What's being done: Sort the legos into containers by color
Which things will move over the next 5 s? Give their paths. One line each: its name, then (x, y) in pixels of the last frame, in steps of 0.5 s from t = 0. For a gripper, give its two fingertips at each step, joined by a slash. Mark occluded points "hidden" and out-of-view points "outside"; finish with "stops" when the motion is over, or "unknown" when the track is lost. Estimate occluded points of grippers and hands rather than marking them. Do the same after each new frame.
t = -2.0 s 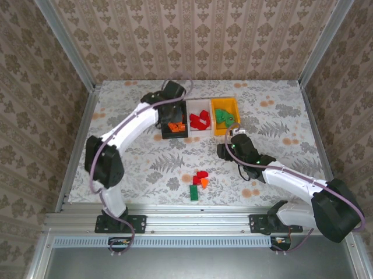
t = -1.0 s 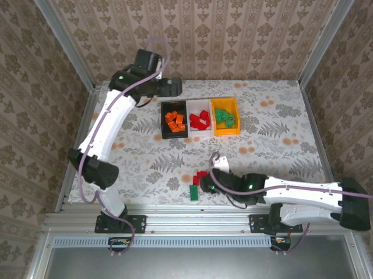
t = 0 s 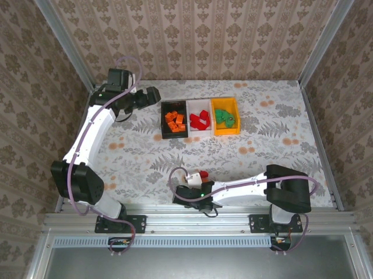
robot's left gripper: (139, 105)/(157, 97) (140, 105)/(158, 97) (154, 112)/(171, 105) (176, 125)/(194, 121) (179, 127)/(197, 125) (187, 168)/(205, 174) (186, 177)/(201, 182) (185, 177)/(198, 181) (177, 176)/(193, 180) (181, 178)/(195, 183) (183, 178)/(194, 182)
robot's right gripper: (188, 196)/(200, 194) (185, 196)/(191, 193) (222, 124)/(228, 124) (223, 106)/(231, 106) (227, 112)/(238, 113) (232, 142)/(245, 142) (235, 146)/(248, 147) (236, 147)/(249, 148) (236, 147)/(249, 148) (236, 150)/(249, 150) (236, 150)/(249, 151)

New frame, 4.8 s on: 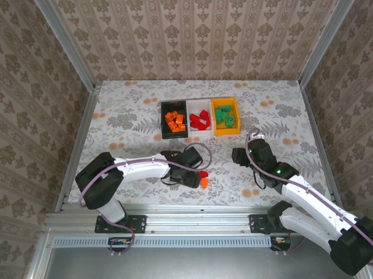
robot's left gripper: (182, 179)/(195, 183) (185, 178)/(192, 181) (189, 150)/(196, 152) (199, 118)/(206, 119) (190, 106)/(209, 109) (147, 116)/(162, 107) (148, 118)/(162, 107) (148, 118)/(162, 107) (147, 117)/(160, 106) (149, 118)/(161, 106) (150, 122)/(162, 109)
robot's right gripper: (236, 150)/(249, 151) (236, 151)/(249, 151) (236, 151)/(249, 152) (236, 153)/(248, 154) (223, 161)/(236, 160) (200, 185)/(215, 179) (198, 184)/(210, 180) (201, 184)/(209, 182) (202, 184)/(207, 182) (189, 162)/(195, 160) (172, 121)/(177, 119)

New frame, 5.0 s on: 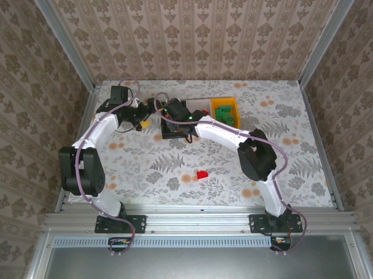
red rounded lego brick: (202, 174) (202, 174) (202, 174) hidden hidden hidden hidden hidden hidden (195, 113) (195, 113)
robot's left gripper: (150, 122)/(162, 109) (146, 119)/(156, 105) (158, 122)/(170, 109) (165, 125)/(178, 114) (165, 127)/(178, 115) (164, 129)/(178, 118) (164, 129)/(178, 118) (142, 104)/(163, 103) (119, 139)/(141, 136) (115, 130)/(136, 130) (110, 135)/(130, 135)
robot's right gripper: (172, 121)/(177, 120) (170, 117)/(179, 113) (187, 155)/(202, 149) (195, 175)/(210, 170) (200, 172)/(207, 170) (195, 116)/(203, 115) (197, 112)/(211, 109) (217, 129)/(241, 122) (251, 137)/(274, 137) (253, 139)/(274, 138) (252, 128)/(272, 129)

